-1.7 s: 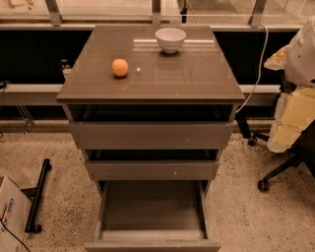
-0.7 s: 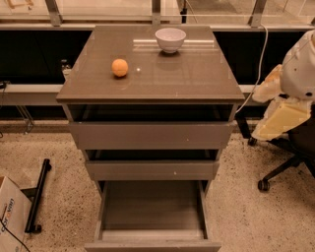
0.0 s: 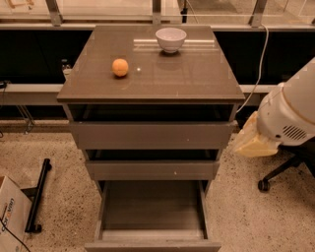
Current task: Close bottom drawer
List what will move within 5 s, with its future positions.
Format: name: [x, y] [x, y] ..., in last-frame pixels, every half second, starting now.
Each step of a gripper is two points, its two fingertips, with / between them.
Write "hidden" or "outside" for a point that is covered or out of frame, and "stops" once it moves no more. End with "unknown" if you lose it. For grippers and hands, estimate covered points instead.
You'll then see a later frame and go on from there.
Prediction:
robot gripper with yellow fingers: [235, 150]/[235, 144] [227, 161]/[227, 155] [217, 176]/[218, 170] [206, 191]/[207, 186] [202, 198]/[202, 193] [200, 202]/[200, 197] [198, 207]/[199, 202] [196, 212]/[197, 207] [193, 219]/[194, 214] [192, 222]/[193, 218] [190, 228]/[191, 225]

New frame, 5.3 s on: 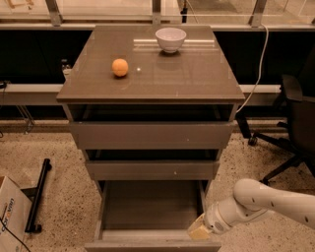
robot gripper with yellow fingers: [188, 233]/[190, 230] [187, 238]/[188, 235] [187, 242]/[188, 239] [187, 246]/[188, 242] [187, 249]/[188, 246] [186, 250]/[187, 248] [186, 250]/[187, 250] [186, 250]/[187, 250] [185, 250]/[186, 249] [184, 250]/[185, 249] [183, 249]/[184, 245]

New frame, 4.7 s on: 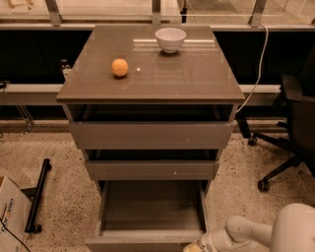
grey drawer: [153, 212] [153, 207] [153, 202] [153, 196] [153, 191] [153, 185] [153, 182] [153, 179] [153, 176] [153, 174] [153, 173]
robot gripper with yellow fingers: [184, 250]/[185, 249] [182, 247]/[183, 244] [180, 239]/[181, 236] [179, 230]/[179, 226] [177, 220]/[177, 216] [179, 213]/[179, 209] [176, 210]/[177, 207] [174, 207]/[175, 203] [174, 203]/[175, 200] [171, 202]/[175, 197] [165, 207]/[176, 196]

